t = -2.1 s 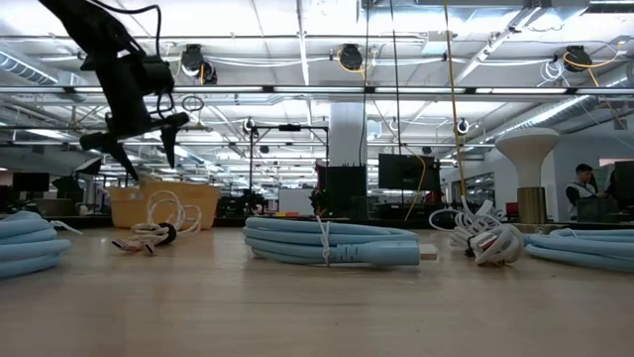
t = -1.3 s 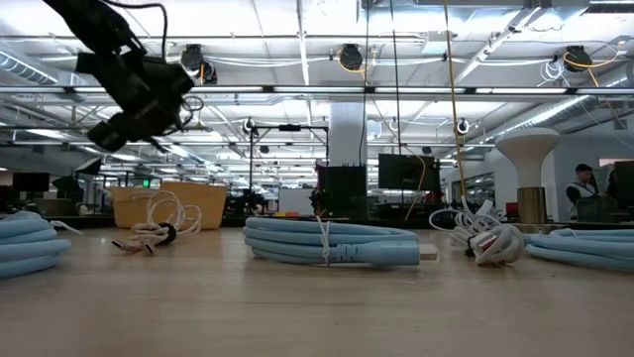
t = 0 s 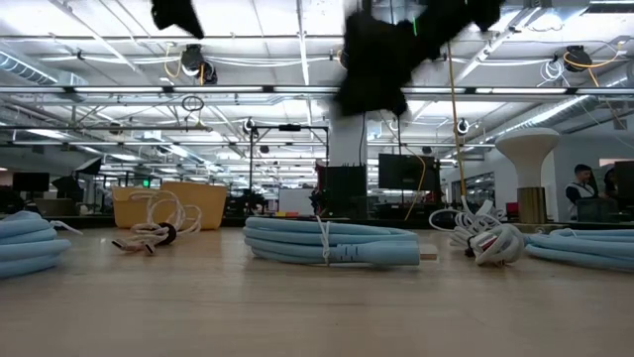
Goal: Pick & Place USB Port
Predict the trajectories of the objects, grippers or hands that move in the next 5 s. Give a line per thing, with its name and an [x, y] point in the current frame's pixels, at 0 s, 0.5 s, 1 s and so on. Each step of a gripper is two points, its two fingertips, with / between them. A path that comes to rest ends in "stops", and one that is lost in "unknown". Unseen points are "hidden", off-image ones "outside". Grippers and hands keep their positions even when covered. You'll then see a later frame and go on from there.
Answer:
black bundled cable: [327, 225] [327, 225] [327, 225] [327, 225] [327, 225] [327, 225] [327, 225] [339, 200] [360, 158] [415, 111] [557, 61]
robot's left gripper: [202, 40]/[202, 39] [170, 105]/[170, 105] [216, 78]/[216, 77] [216, 77]/[216, 76] [216, 73]/[217, 73] [217, 70]/[217, 69] [217, 70]/[217, 69] [219, 71]/[220, 70] [220, 71]/[220, 70] [215, 68]/[215, 67] [215, 67]/[215, 66]
robot's right gripper: [331, 118]/[341, 131] [326, 161]/[333, 171] [355, 193]/[351, 185] [344, 212]/[335, 200] [313, 222]/[306, 212] [313, 222]/[308, 215] [322, 225]/[318, 221] [328, 240]/[324, 238] [324, 189]/[323, 190] [446, 104]/[443, 108] outside

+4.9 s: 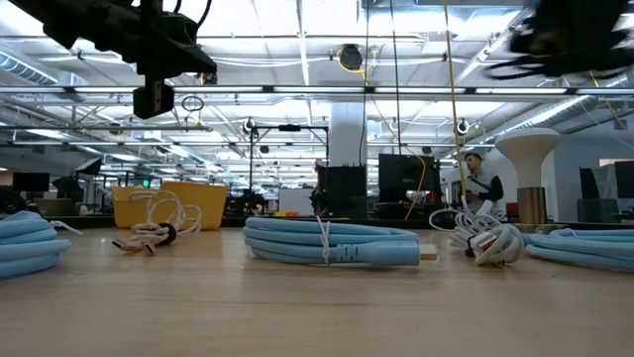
robot's left gripper: [214, 67]/[214, 66] [215, 67]/[216, 66] [223, 49]/[223, 49] [212, 37]/[212, 36] [208, 32]/[208, 31] [208, 32]/[208, 31] [212, 22]/[212, 21] outside outside [163, 53]/[163, 52] [180, 50]/[180, 49]
robot's right gripper: [601, 52]/[593, 59] outside outside outside outside outside outside outside [327, 56]/[329, 63] [417, 112]/[410, 126] [412, 156]/[403, 166]

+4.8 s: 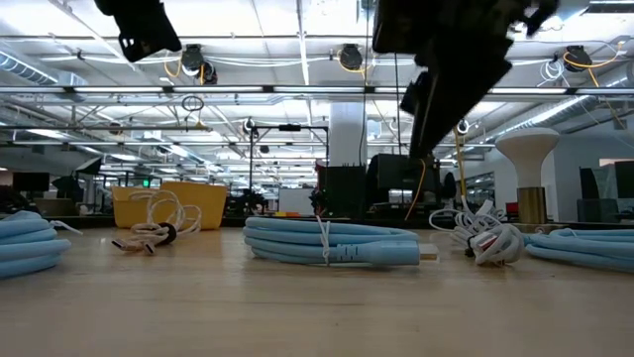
light blue coiled cable: [335, 242] [335, 242] [335, 242] [312, 240] [289, 237] [279, 237] [287, 240] [296, 243] [299, 244] [299, 244] [307, 243]
robot's left gripper: [178, 48]/[178, 47] [181, 50]/[181, 50] [183, 52]/[183, 51] [188, 50]/[188, 49] stops
robot's right gripper: [425, 142]/[418, 152] [394, 174]/[391, 179] [398, 220]/[401, 227] [370, 205]/[376, 214] [364, 243]/[371, 252] [359, 245]/[360, 246] [359, 198]/[360, 200] [349, 108]/[349, 109] [331, 174]/[331, 174] [339, 193]/[339, 193] [338, 216]/[338, 216]

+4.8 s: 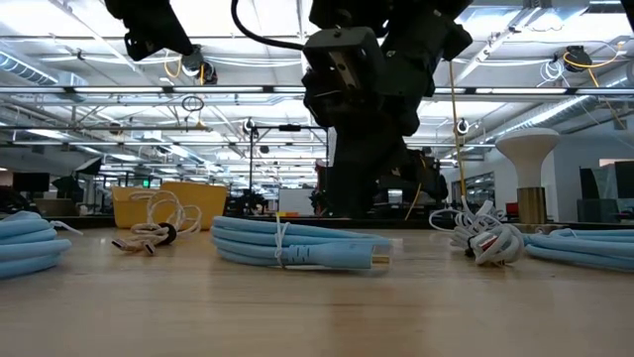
light blue coiled cable: [299, 244] [318, 243] [337, 241] [357, 240] [373, 235] [372, 233] [371, 233] [371, 233] [371, 233] [397, 232] [436, 235]
white cable bundle with red plug: [492, 244] [492, 244] [492, 244] [492, 244] [505, 244] [502, 244] [500, 244] [500, 244] [500, 244] [509, 244] [518, 248]
robot's left gripper: [192, 52]/[192, 51] [191, 53]/[191, 52] [191, 53]/[191, 52] [191, 53]/[191, 52] [190, 53]/[190, 52] [188, 55]/[188, 54] [213, 117]/[214, 113] [285, 175]/[313, 134] [295, 220]/[326, 192] [343, 237]/[376, 206] [369, 222]/[371, 221]
robot's right gripper: [340, 194]/[340, 194] [330, 244]/[330, 244] [381, 268]/[381, 268] [403, 270]/[403, 270] [391, 245]/[391, 245] [358, 181]/[361, 184] [389, 119]/[398, 130] [433, 146]/[440, 150] [463, 186]/[468, 186] [435, 152]/[439, 154] [435, 111]/[439, 116]

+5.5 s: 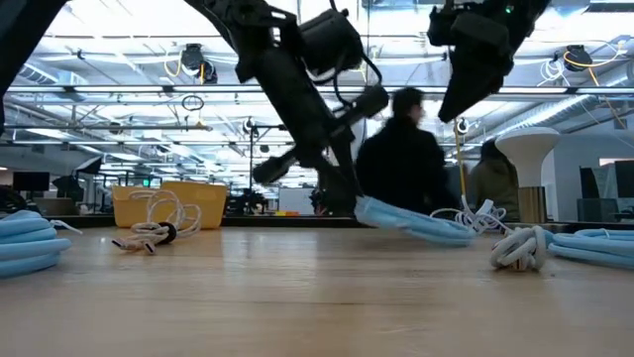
light blue coiled cable: [415, 222] [351, 231] [351, 231] [351, 231] [351, 231] [351, 223] [307, 195] [197, 147] [166, 142] [160, 158] [155, 177]
robot's left gripper: [358, 196]/[358, 196] [296, 128]/[297, 128] [285, 191]/[300, 185] [293, 207]/[335, 189] [298, 226]/[330, 215] [299, 238]/[304, 237] [297, 163]/[301, 162] [143, 122]/[147, 123] [124, 130]/[128, 131] [111, 161]/[115, 163] [117, 166]/[121, 167]
robot's right gripper: [442, 117]/[445, 121] [454, 143]/[456, 146] [454, 142]/[456, 145] [454, 141]/[456, 145] [454, 140]/[456, 145] [450, 122]/[452, 128] [448, 118]/[450, 124] [437, 109]/[439, 116] [445, 101]/[445, 110] [441, 97]/[441, 106] [442, 96]/[442, 105]

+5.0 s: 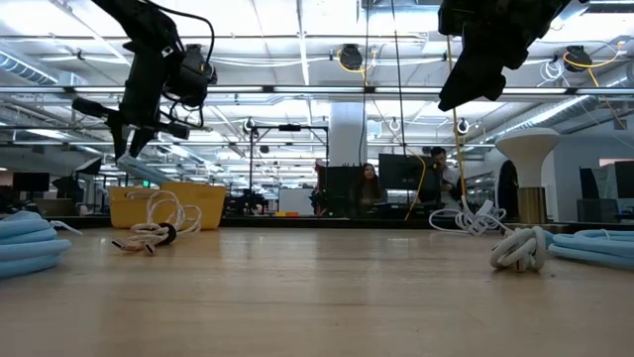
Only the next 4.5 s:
light blue coiled cable: [155, 177] [159, 182] [164, 187] [165, 188] [165, 188] [166, 188] [168, 188] [180, 188] [186, 187] [186, 187]
yellow plastic bin: [166, 205] [174, 206] [181, 206] [182, 206] [182, 206] [182, 206] [182, 206] [191, 207] stops
robot's left gripper: [117, 166]/[121, 167] [137, 175]/[141, 176] [138, 177]/[157, 179] [132, 168]/[144, 170] [153, 122]/[157, 121] [122, 170]/[122, 170] [139, 186]/[139, 186] [154, 189]/[154, 189] [173, 201]/[173, 201] [209, 129]/[209, 129]
robot's right gripper: [442, 96]/[442, 105] [441, 94]/[441, 104] [438, 91]/[438, 101] [436, 86]/[435, 97] [435, 85]/[434, 96] [436, 85]/[435, 96] [437, 84]/[436, 95] [437, 84]/[436, 95] [442, 78]/[441, 91] [444, 80]/[441, 92]

